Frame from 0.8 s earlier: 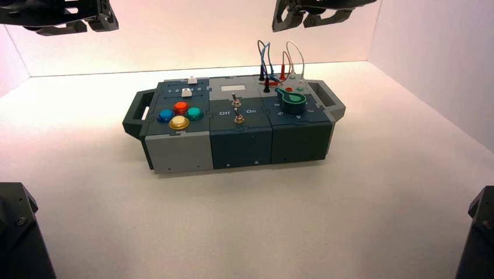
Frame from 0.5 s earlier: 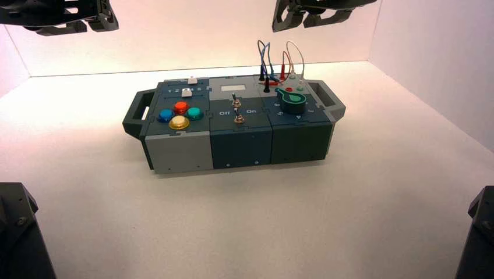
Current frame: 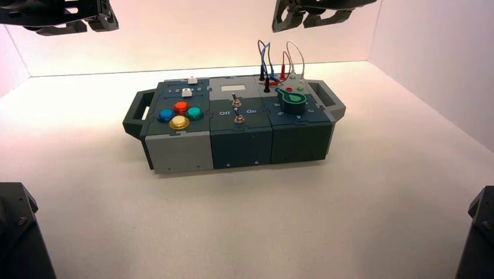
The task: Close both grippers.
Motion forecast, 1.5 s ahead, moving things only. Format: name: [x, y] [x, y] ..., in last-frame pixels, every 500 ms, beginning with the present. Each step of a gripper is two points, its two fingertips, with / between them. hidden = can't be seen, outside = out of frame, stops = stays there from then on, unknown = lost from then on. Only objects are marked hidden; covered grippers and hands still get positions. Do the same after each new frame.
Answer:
left gripper: [86, 29]/[118, 29] [95, 33]/[115, 32] [100, 26]/[104, 26] [100, 24]/[102, 24]
right gripper: [273, 31]/[305, 26] [275, 42]/[298, 38] [285, 40]/[291, 40] [289, 37]/[290, 37]

